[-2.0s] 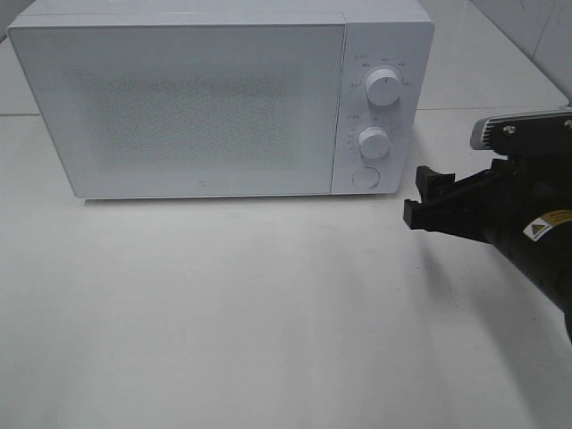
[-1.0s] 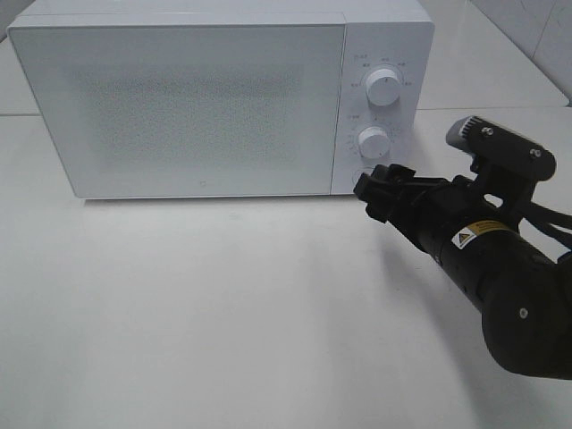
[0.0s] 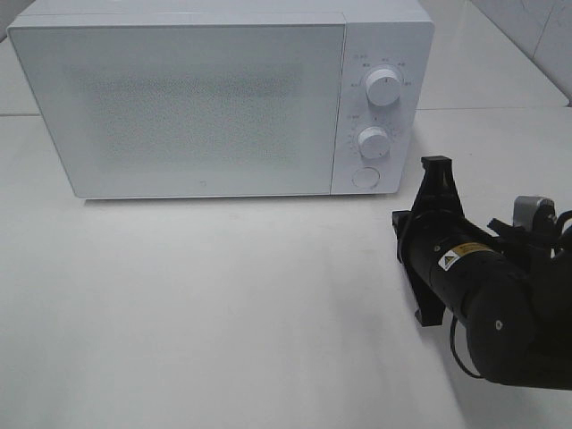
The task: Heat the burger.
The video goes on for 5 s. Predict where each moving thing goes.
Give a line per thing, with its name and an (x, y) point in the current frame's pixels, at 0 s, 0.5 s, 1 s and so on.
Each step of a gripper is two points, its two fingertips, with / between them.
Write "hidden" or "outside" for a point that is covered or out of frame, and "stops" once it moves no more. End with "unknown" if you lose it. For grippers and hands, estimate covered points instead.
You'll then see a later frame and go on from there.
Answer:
white microwave door: (189, 111) (189, 111) (189, 111) (189, 111) (189, 111) (168, 141) (147, 172) (125, 190) stops
right gripper: (397, 215)/(398, 222) (368, 209)/(369, 215) (366, 198)/(367, 204) (365, 186)/(366, 192) (363, 175)/(364, 181) (362, 174)/(363, 180) (361, 173)/(362, 179) (360, 169)/(361, 175) (363, 178)/(365, 185) (362, 205)/(366, 209) (371, 240)/(377, 242)

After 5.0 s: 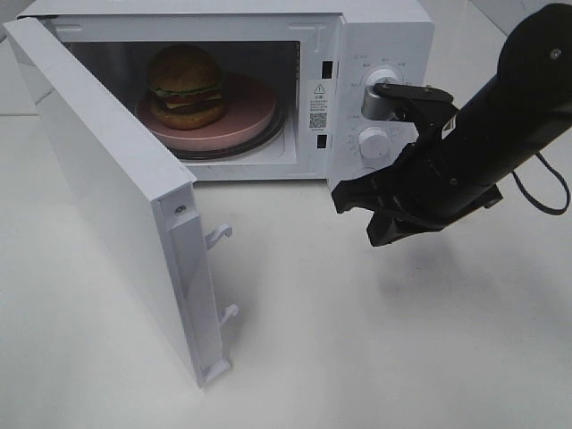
burger with lettuce and cheese: (186, 88) (186, 88) (186, 88) (186, 88) (186, 88) (186, 88) (186, 88) (186, 88) (186, 88) (186, 88) (199, 84)
right gripper: (371, 240)/(377, 242) (393, 248)/(400, 254) (397, 246)/(402, 253) (379, 229)/(386, 236) (339, 203)/(353, 207) (298, 176)/(309, 184) (272, 154)/(268, 177) (248, 140)/(244, 174) (232, 135)/(229, 170) (223, 132)/(221, 165) (224, 136)/(223, 154)

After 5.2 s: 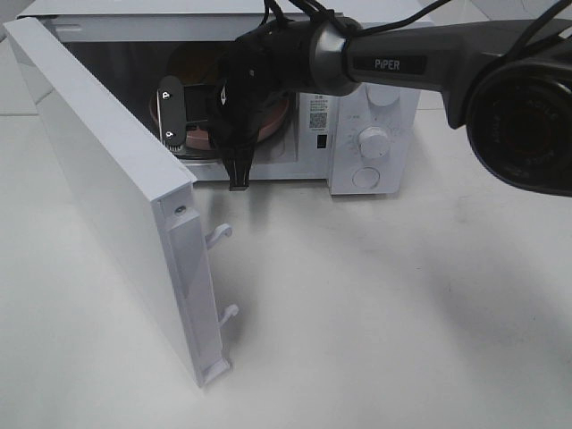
pink plate: (220, 110) (217, 112) (210, 115) (207, 119) (214, 129) (229, 141) (255, 152) (283, 166) (324, 192) (378, 210) (445, 225)
burger with lettuce and cheese: (204, 83) (201, 84) (191, 84) (186, 88) (190, 100) (200, 113) (225, 122) (254, 134) (297, 153) (347, 164) (408, 172)
right gripper: (224, 138)/(223, 149) (223, 140)/(223, 152) (221, 142)/(221, 153) (226, 146)/(226, 158) (243, 158)/(245, 170) (264, 173)/(266, 185) (289, 187)/(290, 200) (316, 206)/(317, 220) (357, 245)/(362, 262) (411, 277)/(418, 297) (478, 300)/(487, 321)

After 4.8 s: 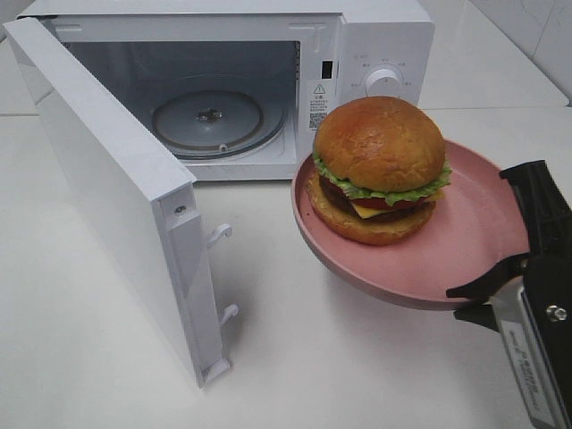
pink plate: (415, 221) (490, 232) (570, 228) (570, 210) hidden hidden hidden hidden (570, 322) stops
burger with lettuce and cheese: (380, 170) (450, 176) (538, 170) hidden hidden hidden hidden hidden hidden hidden hidden
right gripper: (446, 293)/(454, 314) (526, 309)/(535, 332) outside outside outside outside outside (568, 305)/(567, 321) (551, 311)/(540, 326) (547, 315)/(533, 331) (542, 309)/(492, 345)

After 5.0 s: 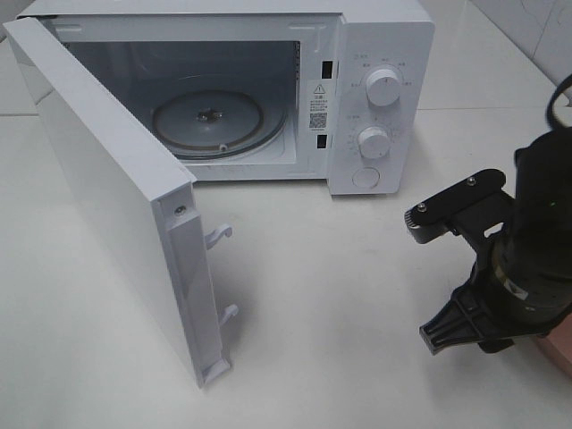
right gripper: (542, 309)/(492, 345) (546, 320)/(512, 368) (542, 321)/(543, 345) outside outside outside outside outside outside outside outside

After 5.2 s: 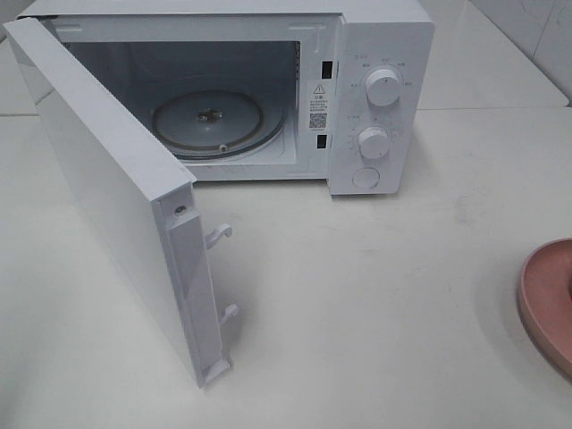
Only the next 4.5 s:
white microwave door: (125, 190) (125, 190) (125, 190) (125, 190) (125, 190) (164, 160) (186, 122) (189, 113) stops
left gripper: outside outside outside outside (23, 132)/(29, 140) (91, 129)/(97, 137) (155, 113)/(161, 120) (195, 104)/(201, 109) (229, 97)/(235, 102) (264, 90)/(270, 95)

